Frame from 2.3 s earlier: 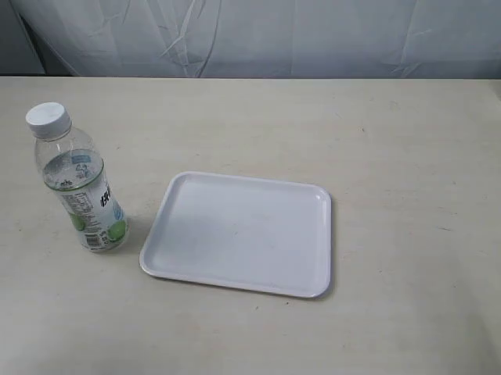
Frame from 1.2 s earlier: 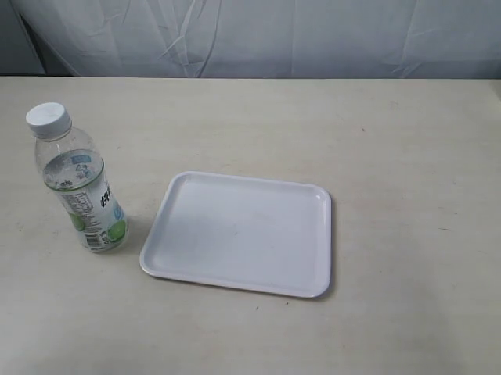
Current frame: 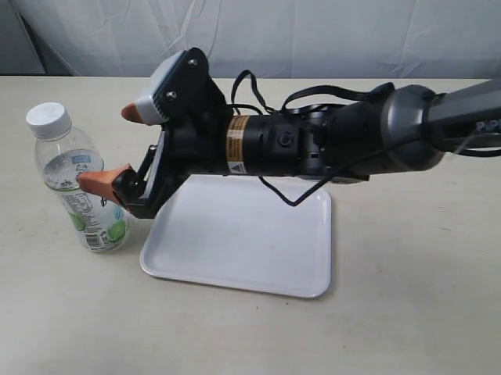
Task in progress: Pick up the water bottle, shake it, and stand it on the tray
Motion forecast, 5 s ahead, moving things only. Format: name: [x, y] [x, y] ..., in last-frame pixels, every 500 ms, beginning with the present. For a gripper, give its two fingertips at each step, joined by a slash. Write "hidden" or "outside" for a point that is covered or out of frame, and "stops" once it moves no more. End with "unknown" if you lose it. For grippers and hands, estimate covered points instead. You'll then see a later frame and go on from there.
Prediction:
clear water bottle with white cap: [78, 181] [78, 181] [78, 181] [77, 181] [76, 180] [83, 174] [106, 83] [153, 31] [222, 147] [233, 66] [248, 156]
robot's right gripper: [84, 180]/[129, 112] [60, 181]/[106, 118] [63, 191]/[110, 133] [37, 205]/[85, 147] [39, 194]/[94, 145] [39, 191]/[98, 146] [79, 131]/[125, 99] [157, 174]/[205, 138] [187, 173]/[234, 132] [184, 114]/[239, 66] [207, 180]/[256, 143]

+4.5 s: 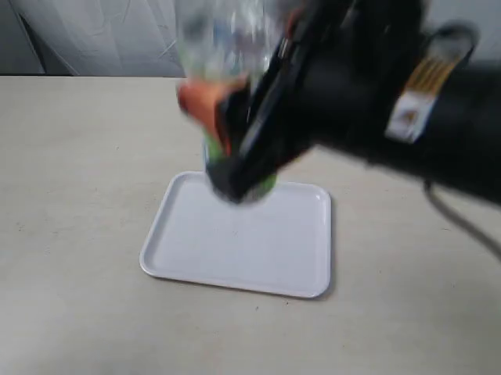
clear water bottle with white cap: [233, 66] [248, 156] [235, 138] [222, 120] [218, 113] [272, 111] [297, 94] [260, 126] [233, 155] [234, 173] [234, 176]
robot's right gripper: [184, 114]/[239, 66] [207, 180]/[256, 143] [302, 110]/[356, 95] [260, 103]/[312, 78] [184, 144]/[235, 99] [227, 129]/[280, 98] [256, 109]/[308, 80] [201, 101]/[256, 67] [204, 174]/[248, 151] [200, 179]/[264, 151] [195, 160]/[267, 133]

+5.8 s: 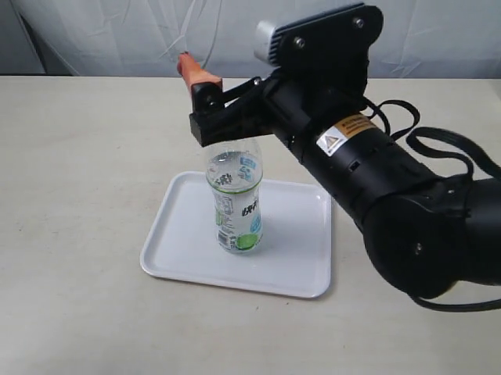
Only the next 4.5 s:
robot's right gripper: [182, 64]/[275, 29] [246, 34]/[250, 33] [265, 0]/outside outside outside outside outside stops

